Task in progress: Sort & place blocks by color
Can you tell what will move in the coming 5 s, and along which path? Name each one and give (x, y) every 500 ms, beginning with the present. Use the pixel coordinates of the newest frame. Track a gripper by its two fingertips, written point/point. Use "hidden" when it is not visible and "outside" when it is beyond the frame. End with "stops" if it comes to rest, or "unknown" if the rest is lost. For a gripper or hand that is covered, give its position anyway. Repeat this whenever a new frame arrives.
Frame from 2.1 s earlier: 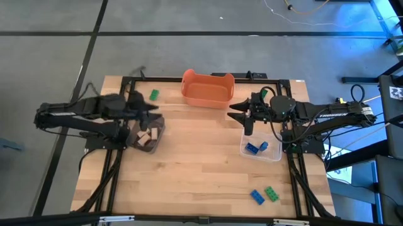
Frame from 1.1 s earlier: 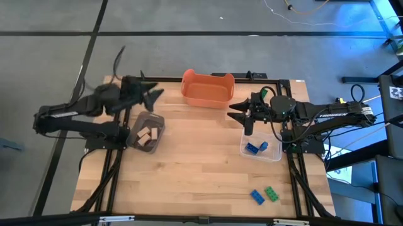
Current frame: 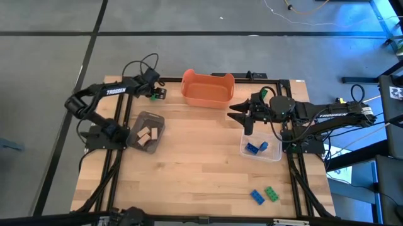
green toy brick: (154, 95) hidden hidden (169, 104) (171, 111) (182, 123) (195, 137) (196, 137) (196, 136) (202, 137) (213, 132)
robot's left gripper: (151, 92)/(159, 94) (152, 96)/(160, 98) (165, 100)/(168, 102) (168, 105)/(168, 109) (171, 111)/(171, 117) (189, 128)/(189, 133) (195, 138)/(195, 143) (196, 136)/(196, 141) (195, 137)/(195, 142) (195, 137)/(195, 142) (174, 108)/(176, 118)
robot's right gripper: (227, 114)/(229, 108) (227, 114)/(229, 108) (227, 114)/(229, 108) (227, 115)/(229, 108) (227, 115)/(229, 108) (210, 127)/(210, 120) (202, 137)/(202, 129) (200, 142)/(200, 134) (197, 141)/(197, 133) (198, 141)/(198, 136) (225, 130)/(226, 125)

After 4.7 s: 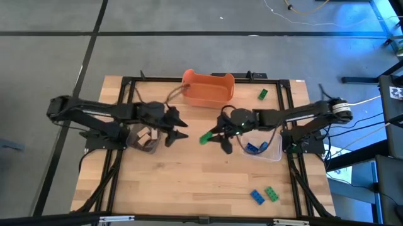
green toy brick: (206, 137) (217, 128) (228, 118) (226, 106) hidden hidden (213, 92) stops
robot's left gripper: (189, 128)/(189, 137) (169, 100)/(169, 110) (166, 97)/(165, 107) (164, 94)/(164, 104) stops
robot's right gripper: (206, 139)/(206, 134) (231, 121)/(232, 117) (235, 116)/(235, 111) (230, 110)/(232, 106) (219, 88)/(223, 86) (216, 93)/(222, 90) (214, 97)/(223, 89) (220, 118)/(225, 108) stops

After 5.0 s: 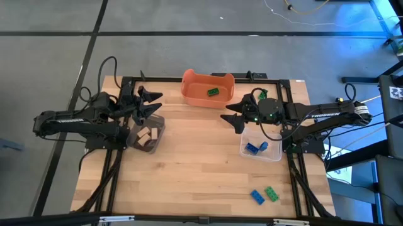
robot's right gripper: (220, 116)/(226, 107) (220, 116)/(226, 107) (231, 95)/(241, 93) (253, 93)/(266, 95) (257, 93)/(268, 98) (259, 96)/(268, 102) (261, 106)/(261, 106) (261, 94)/(263, 95) (257, 91)/(268, 92) (257, 95)/(268, 96) (254, 96)/(261, 97)

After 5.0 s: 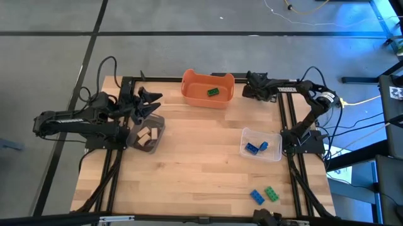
green toy brick: hidden hidden (231, 107) (231, 107) (222, 104) (213, 97) (210, 82) hidden hidden (219, 96) (219, 96)
robot's right gripper: (254, 96)/(261, 97) (242, 96)/(247, 95) (229, 112)/(230, 108) (229, 114)/(230, 109) (224, 116)/(226, 111) (211, 103)/(213, 98) (209, 85)/(213, 83) (211, 95)/(216, 94) (213, 96)/(222, 92) (216, 121)/(220, 113) (219, 124)/(223, 114)

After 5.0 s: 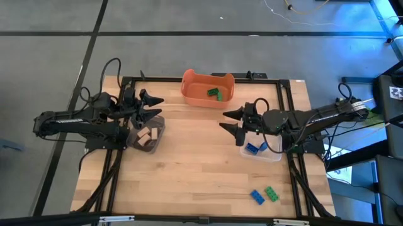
green toy brick: (271, 193) (271, 193) (271, 193) hidden hidden (242, 156) (220, 125) (208, 109) (209, 105) (213, 88) hidden
robot's right gripper: (219, 124)/(223, 114) (234, 162)/(237, 157) (269, 197)/(280, 193) (269, 196)/(280, 192) (271, 195)/(276, 192) (247, 166)/(250, 163) (207, 126)/(208, 122) (207, 111)/(205, 107) (206, 110)/(205, 106) (213, 89)/(218, 87) (214, 93)/(221, 91)

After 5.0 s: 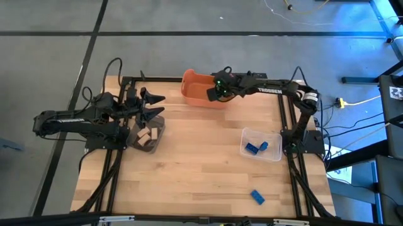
green toy brick: hidden (213, 92) (213, 92) (212, 98) (212, 104) stops
green toy brick: hidden (219, 86) hidden hidden (197, 94) stops
robot's right gripper: (214, 93)/(221, 91) (216, 91)/(228, 85) (220, 95)/(234, 90) (215, 105)/(227, 101) (219, 98)/(232, 91) (226, 120)/(230, 112) (228, 121)/(229, 109) (229, 120)/(229, 109) (235, 164)/(237, 155) (253, 201)/(267, 193) (250, 202)/(263, 193)

